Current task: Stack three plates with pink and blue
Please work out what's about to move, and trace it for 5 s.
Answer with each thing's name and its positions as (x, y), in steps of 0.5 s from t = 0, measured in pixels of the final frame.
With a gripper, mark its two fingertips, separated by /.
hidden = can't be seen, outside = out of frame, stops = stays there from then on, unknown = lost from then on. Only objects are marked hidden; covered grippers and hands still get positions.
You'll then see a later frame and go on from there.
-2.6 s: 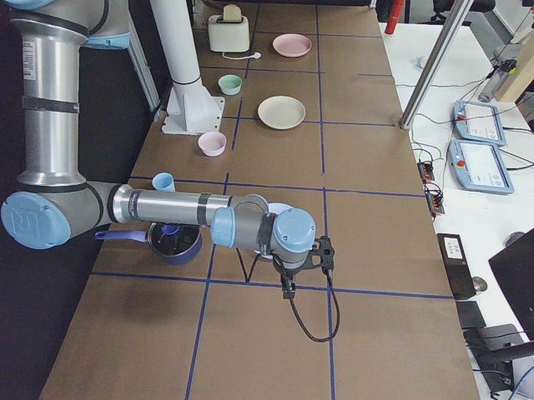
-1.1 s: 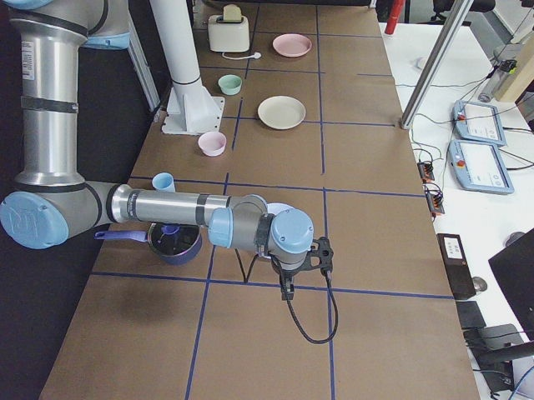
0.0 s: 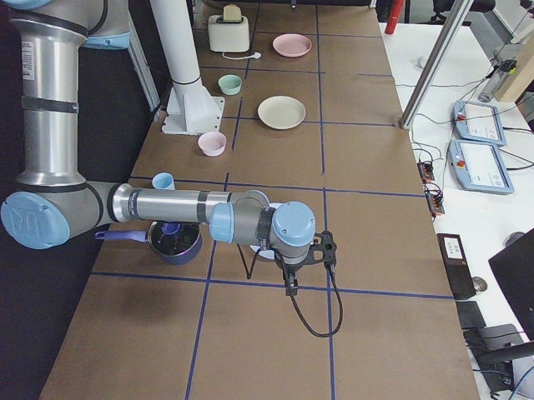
pink plate: (292, 45) (292, 45) (292, 45) (292, 45) (292, 45) (287, 40) (293, 32) (291, 49) (285, 75) (279, 100) (280, 105)
robot's left gripper: (292, 11)/(292, 17) (289, 21)/(290, 26) (288, 28)/(289, 34) (285, 34)/(286, 40) (285, 38)/(285, 40) (282, 31)/(283, 31) (289, 22)/(289, 22) (298, 35)/(298, 36) (284, 72)/(284, 72) (271, 88)/(272, 88) (270, 89)/(271, 90)
robot's right gripper: (287, 254)/(290, 286) (288, 252)/(290, 283) (288, 251)/(291, 283) (288, 252)/(291, 283) (288, 251)/(291, 282) (288, 251)/(291, 282) (289, 249)/(292, 280) (293, 245)/(297, 276) (294, 244)/(297, 275) (298, 238)/(300, 268) (298, 230)/(298, 258)

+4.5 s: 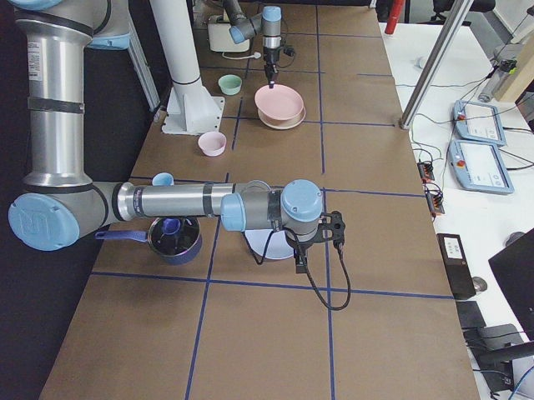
blue plate: (277, 232) (277, 232) (277, 232) (277, 232) (277, 232) (277, 232) (279, 225) (288, 210) (305, 184) (322, 159) (309, 122)
robot's left gripper: (271, 88)/(271, 89) (270, 89)/(271, 90) (270, 85)/(275, 88) (274, 69)/(281, 73) (276, 64)/(283, 68) (277, 62)/(285, 66) (278, 62)/(286, 65) (281, 56)/(287, 61) (289, 38)/(291, 45) (294, 26)/(292, 34) (299, 17)/(295, 25)
robot's right gripper: (298, 237)/(300, 267) (298, 229)/(298, 257) (296, 226)/(296, 251) (291, 240)/(291, 265) (280, 245)/(279, 270) (276, 250)/(276, 269) (276, 257)/(276, 259) (284, 235)/(284, 236) (301, 202)/(301, 204) (315, 173)/(315, 174) (303, 135)/(303, 136)

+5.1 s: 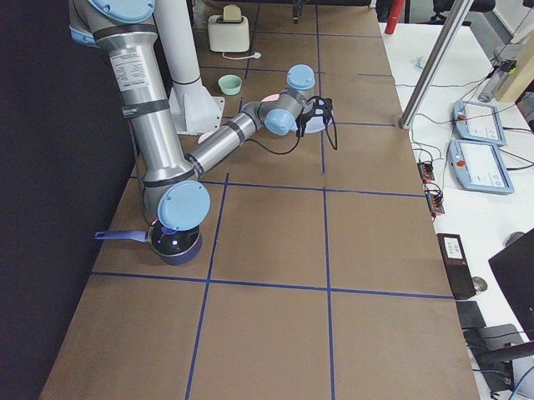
blue plate: (305, 114) (288, 108) (284, 108) stops
robot's left gripper: (299, 17)/(296, 24) (300, 12)/(297, 19) (300, 8)/(296, 16) (300, 8)/(296, 16) (299, 7)/(296, 15) outside/(294, 6) outside/(293, 0) stops
robot's right gripper: (300, 130)/(299, 131) (282, 123)/(282, 124) (280, 118)/(280, 119) (280, 114)/(280, 117) (287, 108)/(285, 123) (308, 130)/(311, 148) (322, 175)/(330, 196) (320, 224)/(330, 250) (310, 243)/(316, 272) (292, 263)/(295, 295) (295, 264)/(295, 295)

